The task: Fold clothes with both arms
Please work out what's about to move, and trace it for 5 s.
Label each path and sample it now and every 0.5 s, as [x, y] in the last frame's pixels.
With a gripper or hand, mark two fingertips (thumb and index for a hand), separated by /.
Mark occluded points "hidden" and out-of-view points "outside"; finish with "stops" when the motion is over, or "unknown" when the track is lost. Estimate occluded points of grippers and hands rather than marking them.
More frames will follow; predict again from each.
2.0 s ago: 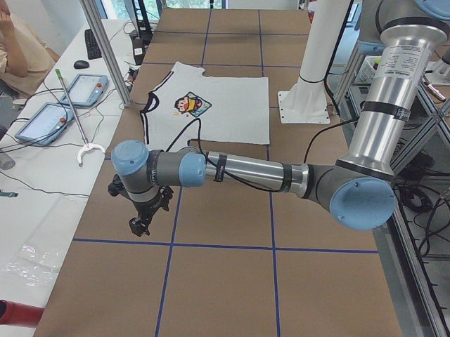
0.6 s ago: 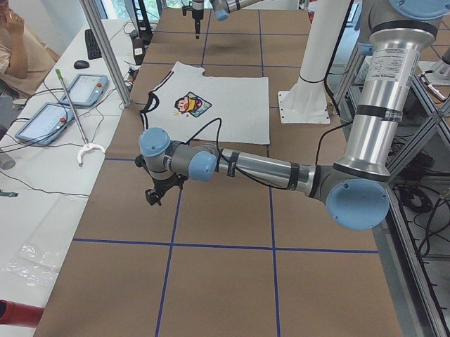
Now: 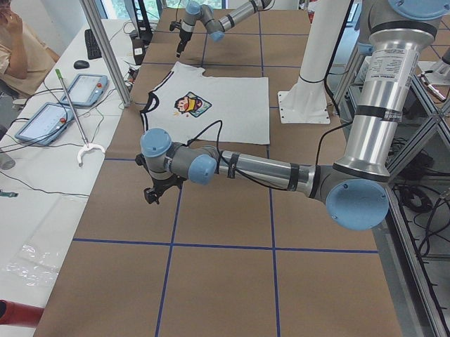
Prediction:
human hand on the right: [8, 20]/[8, 11] [9, 19]/[10, 11] [10, 19]/[12, 11] [11, 20]/[13, 12] [11, 21]/[13, 13] [12, 21]/[12, 14] [25, 29]/[27, 26] [45, 41]/[51, 43] [58, 48]/[66, 53] stops
robot's left gripper: [158, 202]/[179, 189] [157, 202]/[177, 190] [157, 202]/[177, 190] [158, 204]/[179, 191] [161, 205]/[181, 192] [162, 204]/[182, 192] [160, 207]/[179, 192] [161, 186]/[173, 168] [160, 159]/[165, 143] [148, 153]/[151, 139] [148, 158]/[150, 147]
robot's right gripper: [179, 59]/[183, 53] [174, 65]/[179, 60] [177, 66]/[178, 64] [175, 66]/[175, 66] [172, 76]/[172, 76] [166, 79]/[166, 79] [166, 80]/[171, 77] [173, 72]/[180, 69] [189, 58]/[195, 57] [196, 51]/[201, 51] [197, 51]/[202, 50]

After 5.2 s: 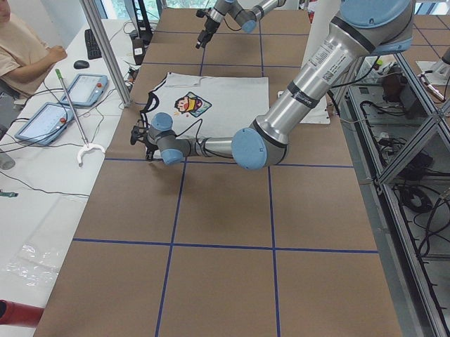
robot's left gripper: [148, 159]/[150, 150] [148, 161]/[150, 153] [148, 154]/[148, 153] [149, 124]/[149, 124] [155, 117]/[155, 116] [154, 115]/[155, 109] [188, 108]/[191, 92] [204, 102]/[207, 84] [206, 103]/[209, 85] stops
robot's right gripper: [197, 50]/[202, 49] [199, 48]/[204, 48] [199, 48]/[205, 48] [199, 49]/[205, 48] [199, 48]/[204, 48] [200, 49]/[205, 49] [221, 62]/[228, 59] [248, 73]/[256, 70] [257, 77]/[265, 74] [263, 82]/[270, 78] [264, 83]/[270, 79]

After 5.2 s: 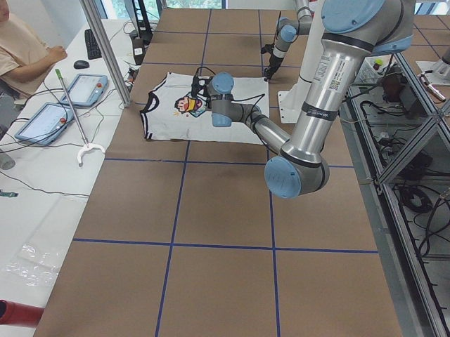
white T-shirt with cartoon print: [208, 108] [208, 108] [208, 107] [208, 107] [208, 107] [208, 107] [208, 107] [213, 106] [213, 105] [205, 106] [198, 106]
robot's left gripper: [206, 105]/[209, 88] [211, 109]/[212, 92] [241, 130]/[238, 113] [261, 146]/[255, 131] [268, 147]/[262, 133] [268, 143]/[264, 134] [268, 143]/[265, 137] [271, 135]/[271, 135] [282, 116]/[282, 116] [253, 110]/[253, 109] [211, 114]/[211, 114]
robot's right gripper: [265, 82]/[269, 80] [267, 78]/[268, 78] [269, 75]/[269, 75] [269, 75]/[269, 75] [269, 75]/[269, 75] [269, 75]/[269, 75] [269, 75]/[269, 75] [269, 74]/[269, 74] [269, 66]/[269, 66] [246, 62]/[246, 62] [211, 61]/[211, 61]

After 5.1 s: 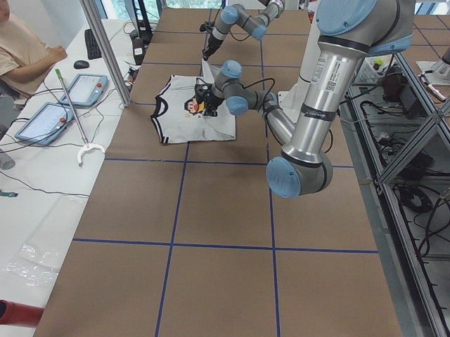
white T-shirt with cartoon print: [197, 106] [193, 107] [190, 108] [190, 108] [189, 108] [189, 108] [189, 108] [189, 108] [189, 108] [200, 105] [221, 98]
robot's left gripper: [206, 115]/[206, 115] [182, 126]/[182, 125] [174, 133]/[174, 133] [165, 133]/[164, 129] [166, 131]/[166, 115] [170, 125]/[170, 108] [170, 124]/[171, 107] [170, 124]/[171, 106] [171, 123]/[172, 106] [172, 121]/[173, 103] [189, 111]/[188, 93]
robot's right gripper: [206, 62]/[206, 62] [182, 66]/[182, 66] [176, 72]/[176, 72] [173, 73]/[176, 72] [181, 72]/[189, 68] [205, 74]/[213, 71] [212, 77]/[221, 74] [214, 78]/[221, 75] [216, 79]/[220, 77] [221, 75]/[221, 75] [250, 66]/[250, 66]

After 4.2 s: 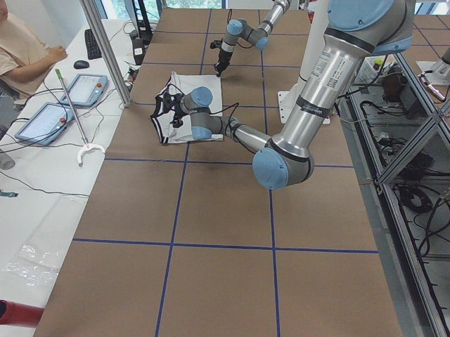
white T-shirt with cartoon print: [189, 108] [210, 102] [230, 95] [242, 94] [245, 95] [245, 95] [245, 95] [245, 95] [245, 95] [245, 95] [235, 99]
robot's left gripper: [171, 123]/[172, 106] [176, 116]/[177, 98] [202, 110]/[201, 92] [226, 116]/[222, 99] [243, 126]/[237, 111] [244, 128]/[239, 117] [243, 130]/[238, 121] [242, 131]/[238, 124] [241, 132]/[238, 125] [238, 129]/[238, 128] [215, 128]/[215, 128]
robot's right gripper: [218, 78]/[218, 78] [231, 69]/[231, 69] [268, 65]/[268, 65] [285, 65]/[287, 64] [250, 63]/[259, 61] [226, 62]/[236, 61] [223, 62]/[234, 62] [222, 64]/[232, 63] stops

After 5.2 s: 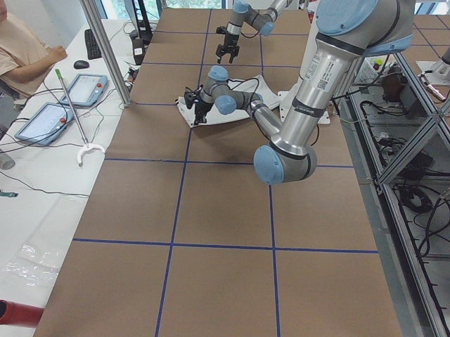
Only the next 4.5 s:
white T-shirt with cartoon print: [229, 102] [222, 105] [216, 108] [210, 111] stops
human hand on the right: [58, 48]/[66, 53] [43, 35]/[51, 37] [28, 21]/[37, 21] [13, 8]/[22, 5] [8, 12]/[15, 6] [6, 16]/[10, 8] stops
robot's left gripper: [195, 125]/[195, 124] [164, 115]/[164, 115] [165, 114]/[163, 106] [176, 113]/[175, 103] [178, 117]/[177, 106] [179, 119]/[178, 109] stops
robot's right gripper: [219, 65]/[230, 65] [218, 65]/[228, 66] [220, 73]/[229, 73] [229, 90]/[233, 83] [239, 93]/[234, 83] [244, 96]/[237, 86] [248, 98]/[241, 88] [249, 99]/[241, 89] [244, 92]/[237, 82] [243, 84]/[235, 74]

